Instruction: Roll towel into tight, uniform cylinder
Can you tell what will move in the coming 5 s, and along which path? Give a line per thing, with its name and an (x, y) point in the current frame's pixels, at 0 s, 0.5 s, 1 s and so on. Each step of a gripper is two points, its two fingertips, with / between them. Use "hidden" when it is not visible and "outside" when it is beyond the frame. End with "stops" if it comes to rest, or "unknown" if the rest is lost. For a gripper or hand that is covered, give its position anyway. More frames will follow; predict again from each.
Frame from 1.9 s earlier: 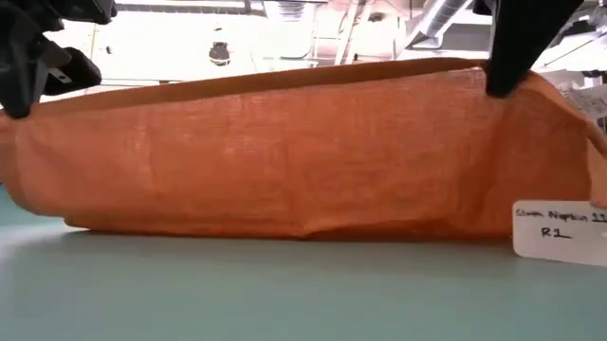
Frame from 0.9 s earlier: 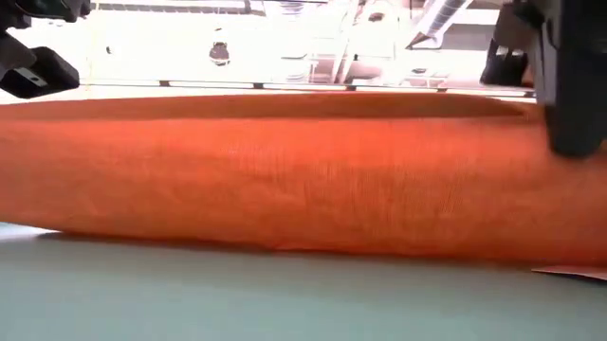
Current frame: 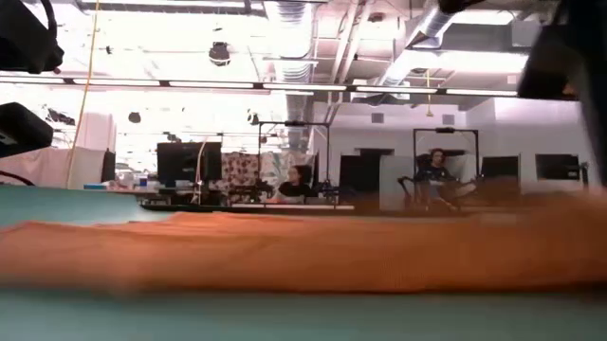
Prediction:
orange cloth napkin: (313, 250) (318, 265) (318, 265) (318, 265) (316, 266) (309, 272) (302, 278) stops
robot's left gripper: outside outside (172, 157)/(172, 157) (192, 174)/(192, 174) (161, 235)/(161, 235) (121, 241)/(121, 241) (136, 201)/(136, 201) (90, 115)/(90, 115) outside outside outside
robot's right gripper: outside outside/(581, 189) (446, 139)/(446, 137) (418, 205)/(418, 204) (451, 218)/(450, 217) (504, 243)/(504, 242) (455, 185)/(456, 183) (460, 101)/(456, 105) outside/(531, 84) outside outside

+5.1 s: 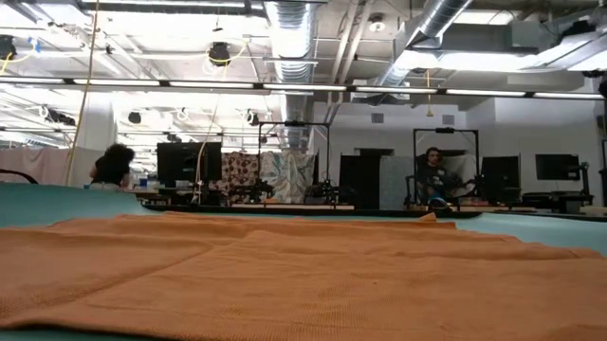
orange cloth napkin: (302, 278) (301, 278) (300, 278) (305, 261) (307, 221) (304, 152) (298, 143) (284, 150) (280, 164) (281, 173) (280, 181)
robot's left gripper: outside outside outside outside outside (36, 27)/(35, 27) (118, 30)/(118, 30) (124, 62)/(124, 62) (141, 58)/(141, 58) (156, 83)/(156, 83) (164, 98)/(164, 98)
robot's right gripper: outside outside outside outside (600, 66)/(599, 66) (539, 41)/(539, 41) (450, 34)/(450, 34) (407, 56)/(407, 56) (400, 84)/(400, 84) (398, 93)/(398, 93) (411, 122)/(411, 122)

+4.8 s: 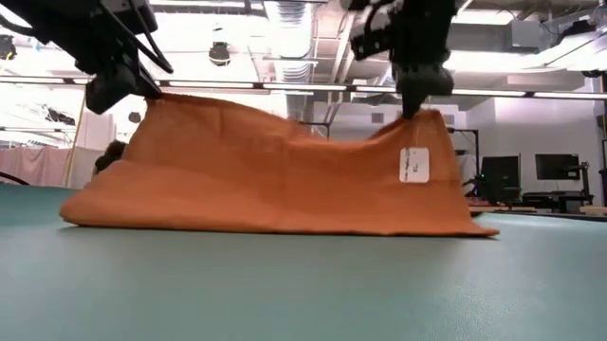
orange cloth napkin: (280, 179) (280, 185) (283, 189) (283, 194) (284, 199) (281, 213) (279, 222) stops
robot's left gripper: (159, 95)/(159, 95) (175, 106)/(175, 106) (176, 119)/(176, 119) (172, 141)/(172, 141) (174, 145)/(174, 145) (176, 152)/(176, 157) (193, 114)/(193, 118) (188, 70)/(186, 66) (175, 158)/(175, 160) (147, 175)/(147, 175) (132, 207)/(132, 207)
robot's right gripper: (409, 115)/(409, 115) (411, 122)/(411, 122) (406, 125)/(406, 125) (403, 135)/(403, 135) (403, 159)/(403, 158) (402, 168)/(403, 162) (377, 129)/(381, 120) (387, 120)/(392, 119) (418, 161)/(422, 160) (429, 173)/(433, 173) (429, 174)/(430, 174)

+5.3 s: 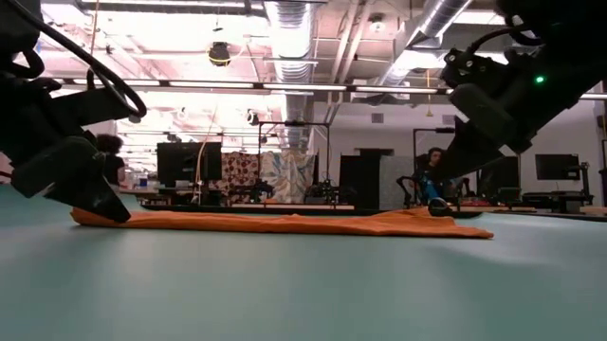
orange cloth napkin: (279, 222) (279, 222) (279, 222) (280, 222) (283, 222) (284, 228) (288, 240) stops
robot's left gripper: (129, 214)/(129, 214) (134, 214)/(134, 214) (172, 165)/(172, 165) (153, 134)/(153, 134) (143, 134)/(143, 134) (158, 123)/(158, 123) (188, 127)/(188, 127) (215, 202)/(215, 202) (218, 215)/(218, 215) (204, 217)/(204, 217) (188, 196)/(188, 196)
robot's right gripper: (429, 177)/(430, 177) (433, 184)/(434, 184) (363, 174)/(363, 174) (259, 191)/(259, 191) (273, 228)/(273, 228) (342, 277)/(342, 277) (471, 252)/(472, 251) (483, 167)/(484, 167) (452, 191)/(452, 191) (417, 200)/(418, 200) (412, 197)/(412, 197)

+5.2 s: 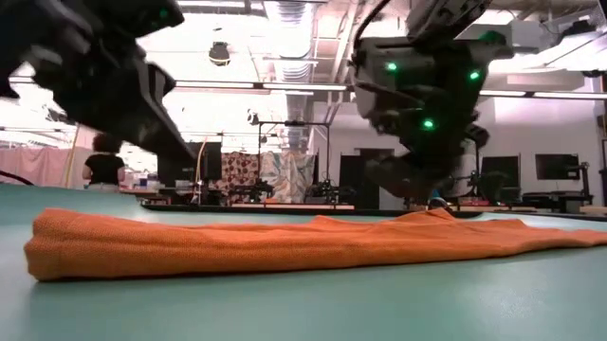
orange cloth napkin: (289, 242) (318, 242) (275, 242) (254, 244) (254, 244) (308, 252) (391, 248) (408, 247) (406, 247) (379, 248) (367, 248)
robot's left gripper: (191, 154)/(191, 154) (200, 97)/(200, 97) (199, 97)/(199, 97) (208, 91)/(208, 91) (221, 101)/(221, 101) (211, 107)/(211, 107) (211, 104)/(211, 104) (246, 146)/(246, 146) (255, 187)/(255, 187) (180, 281)/(180, 281) (167, 266)/(167, 266)
robot's right gripper: (418, 199)/(418, 198) (437, 228)/(437, 227) (356, 222)/(356, 221) (307, 170)/(307, 170) (314, 188)/(314, 188) (428, 263)/(428, 262) (467, 232)/(467, 232) (471, 185)/(471, 185) (529, 265)/(528, 265) (542, 295)/(542, 295) (545, 266)/(543, 265)

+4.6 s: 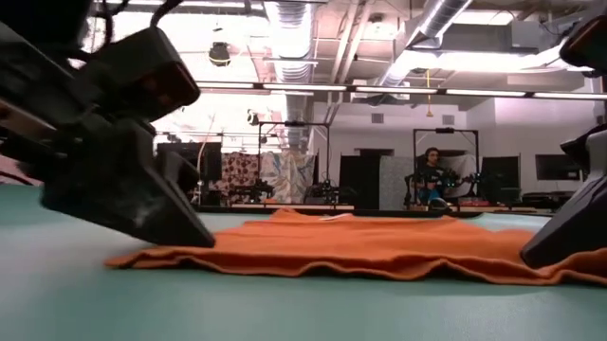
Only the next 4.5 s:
orange cloth napkin: (375, 248) (366, 248) (367, 248) (367, 248) (367, 248) (367, 248) (364, 249) (357, 250) (351, 246) (346, 242)
robot's left gripper: (170, 283)/(170, 283) (175, 260)/(175, 260) (187, 250)/(187, 250) (183, 254)/(183, 254) (180, 257)/(180, 257) (176, 263)/(176, 263) (172, 265)/(172, 265) (177, 179)/(177, 179) (192, 225)/(192, 225) (161, 243)/(161, 243)
robot's right gripper: (540, 303)/(539, 302) (541, 227)/(539, 226) (594, 121)/(534, 129) outside/(520, 157) outside/(528, 258) outside/(553, 287) (598, 311)/(592, 307) (602, 293)/(599, 291) (598, 192)/(596, 192) (491, 180)/(491, 180)

